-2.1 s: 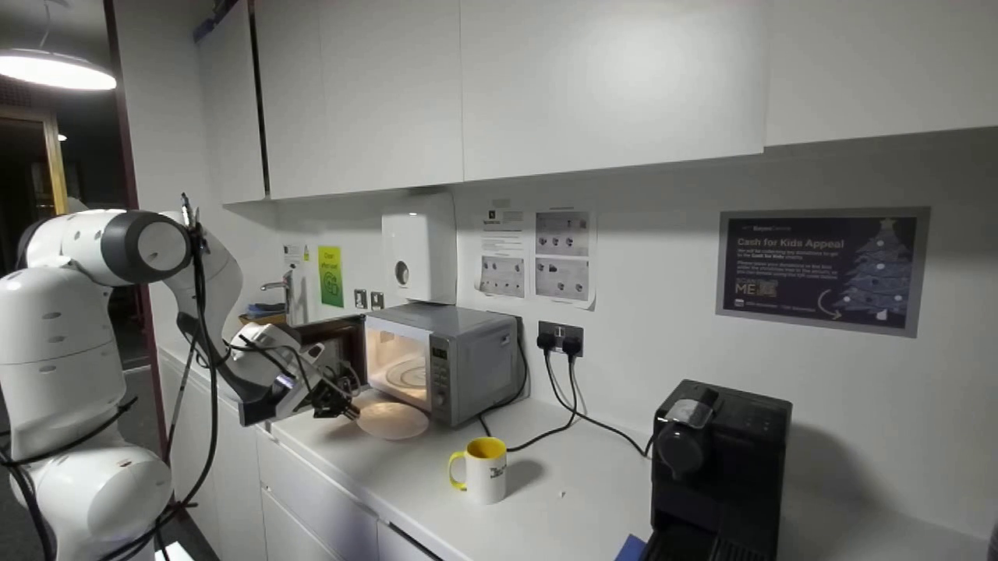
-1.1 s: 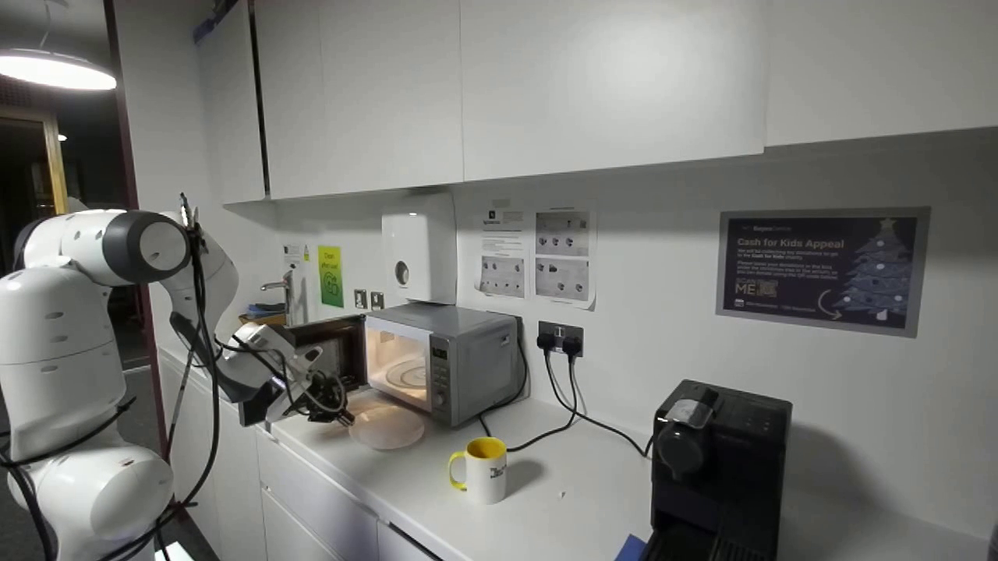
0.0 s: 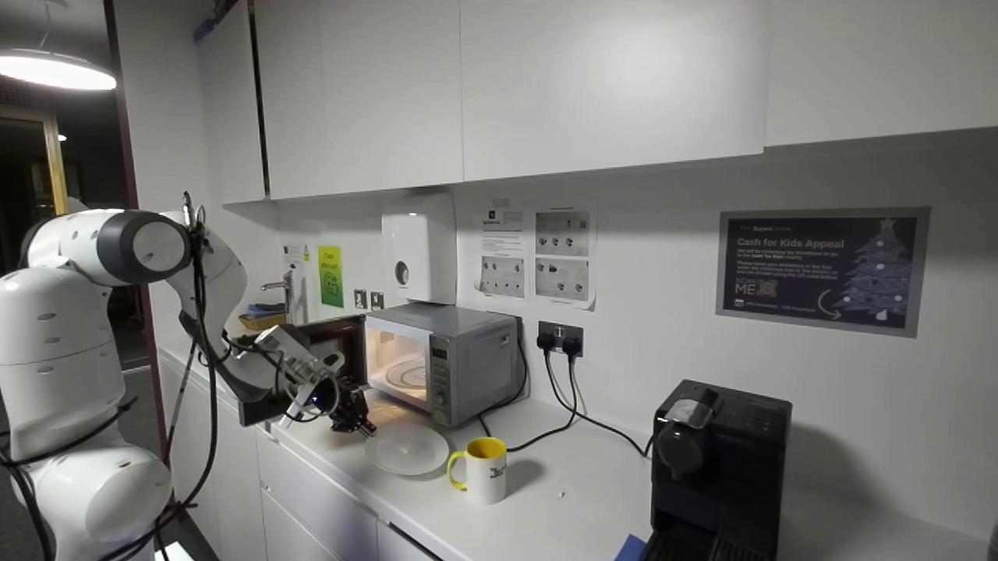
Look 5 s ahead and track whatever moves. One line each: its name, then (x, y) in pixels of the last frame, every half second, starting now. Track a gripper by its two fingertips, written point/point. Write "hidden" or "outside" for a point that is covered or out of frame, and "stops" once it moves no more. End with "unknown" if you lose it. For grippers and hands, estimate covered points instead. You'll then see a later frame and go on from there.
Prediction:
white plate: (407, 449) (414, 455) (420, 461) (426, 466) (426, 466) (427, 467) (427, 469) stops
gripper: (375, 434)/(374, 435) (383, 442)/(382, 443) (390, 446)/(389, 447) (395, 447)/(394, 448) (395, 447)/(394, 448) (395, 446)/(394, 447) (394, 450)/(393, 451) (393, 453)/(392, 455) (398, 443)/(385, 459) (400, 430)/(382, 454) (396, 393)/(382, 413)

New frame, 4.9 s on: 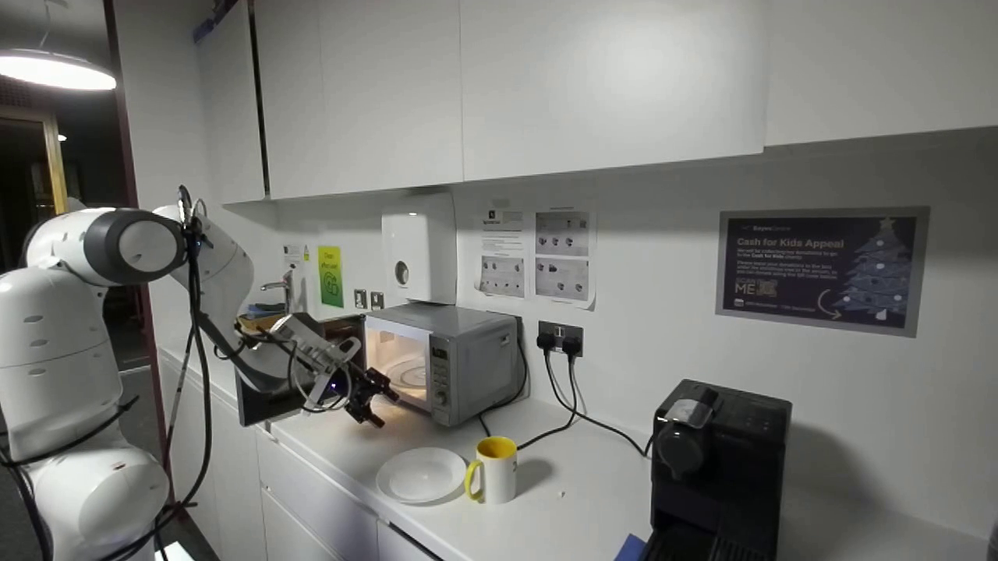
gripper: (399, 403)/(384, 425) (385, 366)/(371, 384) (365, 328)/(352, 345) (352, 297)/(340, 314) (340, 283)/(326, 297) (325, 284)/(306, 294) (316, 296)/(292, 300) (308, 305)/(281, 306) (303, 317)/(276, 316) (306, 324)/(279, 324) (313, 326)/(286, 326)

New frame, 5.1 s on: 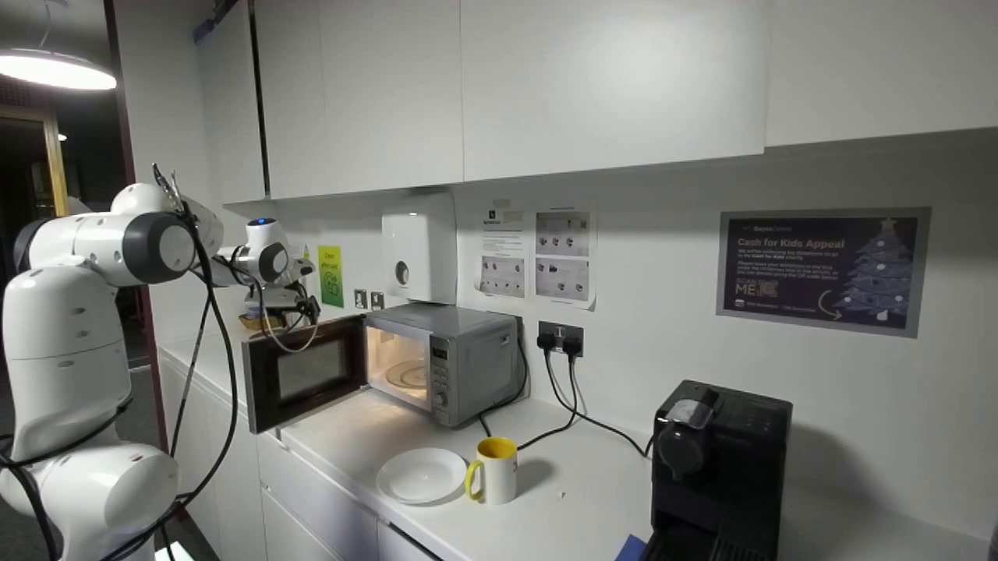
microwave door: (306, 372) (325, 377) (369, 374) (390, 368) stops
gripper: (315, 326)/(288, 326) (332, 326)/(305, 327) (354, 332)/(330, 333) (369, 337)/(346, 337) (376, 340)/(354, 340) (399, 348)/(379, 345) (410, 354)/(392, 349) (415, 354)/(397, 348) stops

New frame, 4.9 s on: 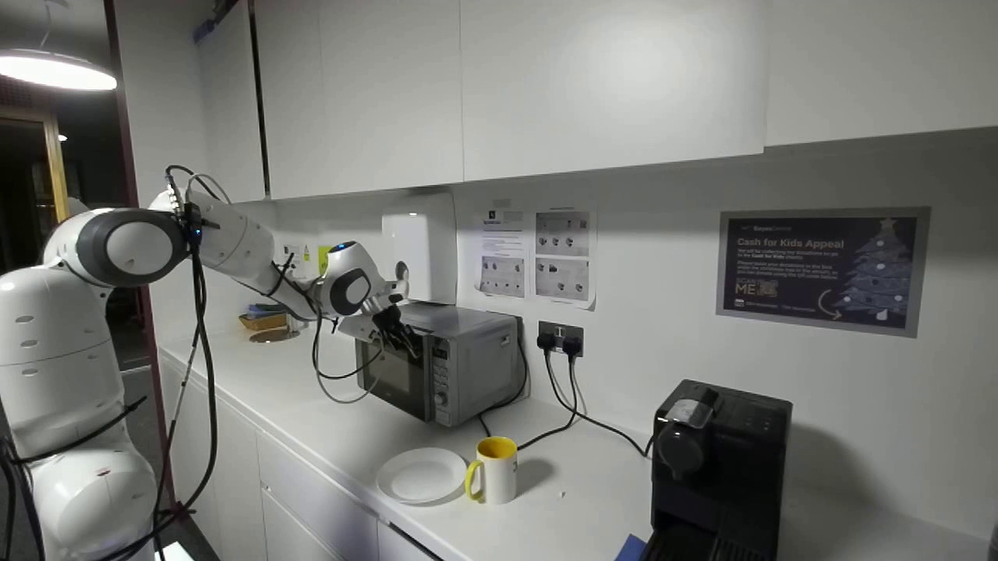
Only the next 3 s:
gripper: (419, 355)/(400, 349) (430, 348)/(410, 341) (430, 347)/(410, 341) (421, 347)/(400, 341) (395, 349)/(375, 342) (374, 351)/(354, 343) (351, 352)/(331, 344)

